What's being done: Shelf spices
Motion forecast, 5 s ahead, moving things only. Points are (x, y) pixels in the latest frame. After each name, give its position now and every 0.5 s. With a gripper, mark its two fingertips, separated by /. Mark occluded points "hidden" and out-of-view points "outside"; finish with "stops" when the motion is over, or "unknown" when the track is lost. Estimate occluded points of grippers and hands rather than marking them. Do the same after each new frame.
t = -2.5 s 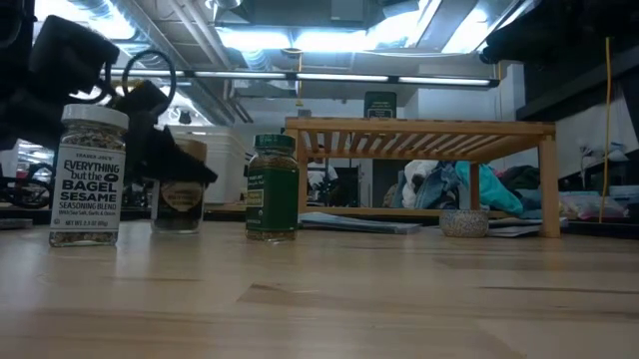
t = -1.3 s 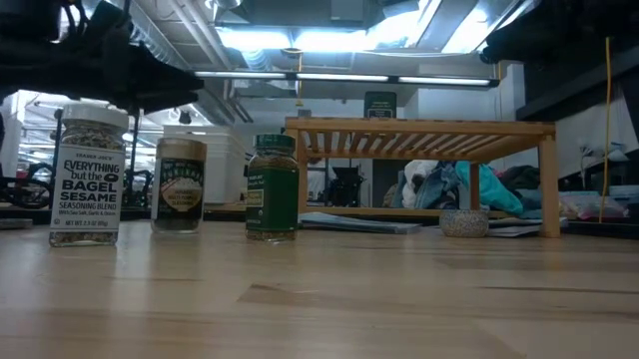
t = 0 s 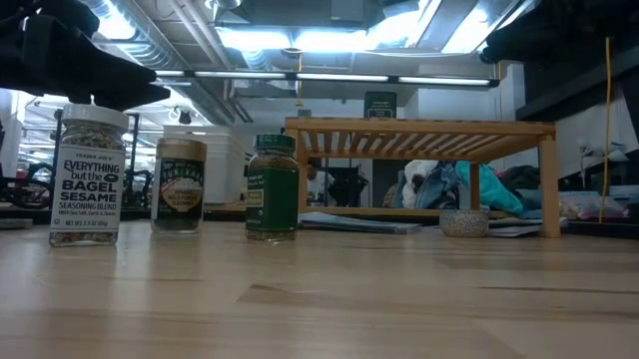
green black pepper tin: (380, 114) (380, 114) (380, 114) (380, 114) (380, 114) (380, 114) (380, 114) (380, 114) (378, 114) (372, 100) (369, 58)
robot's right gripper: (486, 42)/(484, 54) (476, 27)/(477, 36) (425, 82)/(433, 83) (404, 99)/(406, 103) (398, 97)/(400, 106) (397, 86)/(394, 99) (385, 98)/(384, 111) (376, 110)/(376, 123) (374, 115)/(374, 121) (368, 101)/(367, 106) (363, 59)/(362, 67)

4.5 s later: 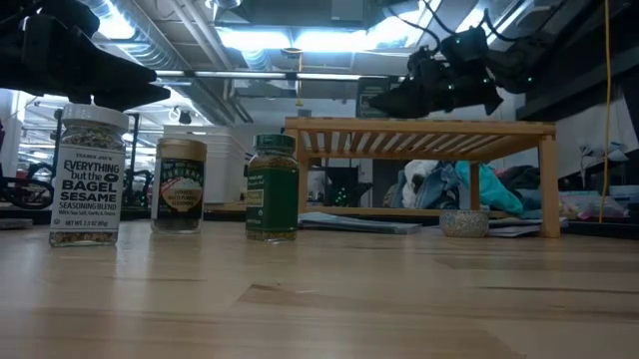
green black pepper tin: (372, 100) (369, 58) (363, 10) (381, 62) (399, 113) (384, 149) (360, 181) (347, 200) stops
robot's right gripper: (368, 101)/(367, 106) (363, 59)/(362, 67) (357, 3)/(357, 15) (328, 84)/(331, 96) (399, 120)/(399, 132) (363, 177)/(365, 183) (343, 208)/(346, 211) (340, 225)/(345, 229) (349, 199)/(357, 215) (357, 150)/(364, 179) (372, 48)/(376, 93)

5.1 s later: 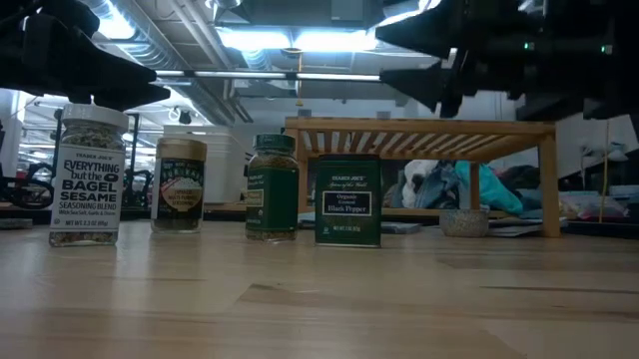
green-lidded spice jar: (273, 188) (273, 188) (273, 188) (273, 188) (273, 188) (273, 188) (273, 188) (270, 188) (270, 188) (267, 188) (261, 171)
robot's right gripper: (374, 37)/(379, 79) (388, 7)/(395, 43) (348, 28)/(357, 60) (293, 62)/(319, 89) (262, 57)/(292, 91) (256, 104)/(293, 129) (250, 113)/(291, 139) (235, 146)/(279, 166) (233, 161)/(276, 176) (244, 163)/(268, 171) (244, 163)/(268, 171)

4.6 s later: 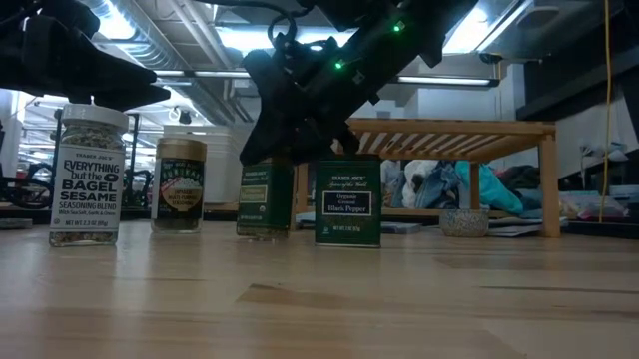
green-lidded spice jar: (267, 187) (260, 166) (259, 123) (284, 57) (332, 31) (376, 44) (414, 57) (452, 71) (461, 94) (463, 102) (458, 103)
robot's right gripper: (245, 163)/(268, 171) (243, 160)/(266, 168) (229, 100)/(250, 107) (259, 31)/(275, 34) (321, 9)/(331, 15) (365, 36)/(370, 45) (403, 34)/(407, 44) (439, 51)/(444, 58) (450, 73)/(453, 80) (452, 89)/(453, 97) (447, 90)/(448, 98)

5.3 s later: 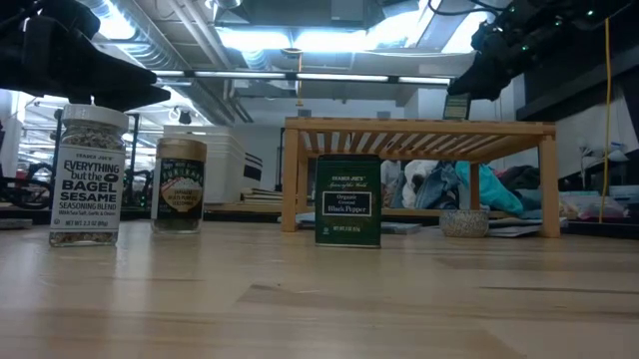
robot's right gripper: (447, 90)/(447, 98) (446, 90)/(448, 99) (446, 86)/(448, 101) (443, 75)/(444, 91) (441, 25)/(441, 50) outside outside outside/(290, 1) outside/(267, 32) outside/(266, 25) outside/(267, 26)

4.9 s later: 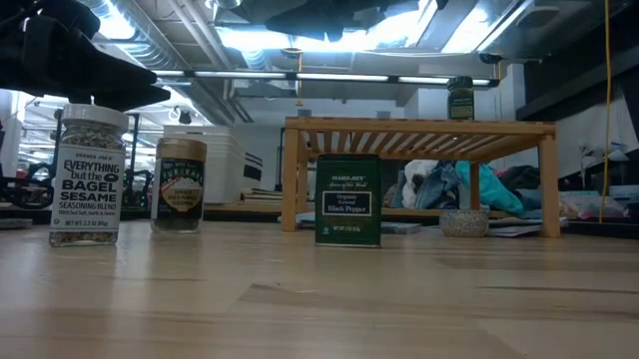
gold-lidded seasoning jar: (179, 186) (179, 186) (179, 186) (179, 186) (179, 186) (179, 186) (179, 186) (180, 186) (182, 186) (194, 167) (224, 92)
robot's left gripper: (169, 96)/(155, 81) (168, 101)/(160, 59) (169, 100)/(162, 64) (169, 107)/(164, 80) (170, 138)/(167, 122) (159, 180)/(159, 165) (167, 184)/(168, 169) (183, 181)/(189, 164) (187, 186)/(192, 175) (197, 169)/(201, 158) (232, 91)/(232, 75)
robot's right gripper: outside/(267, 26) outside/(268, 26) outside/(268, 26) outside/(268, 26) outside/(267, 36) outside/(268, 38) outside/(267, 38) outside/(267, 38) outside/(267, 38) outside/(268, 39) outside

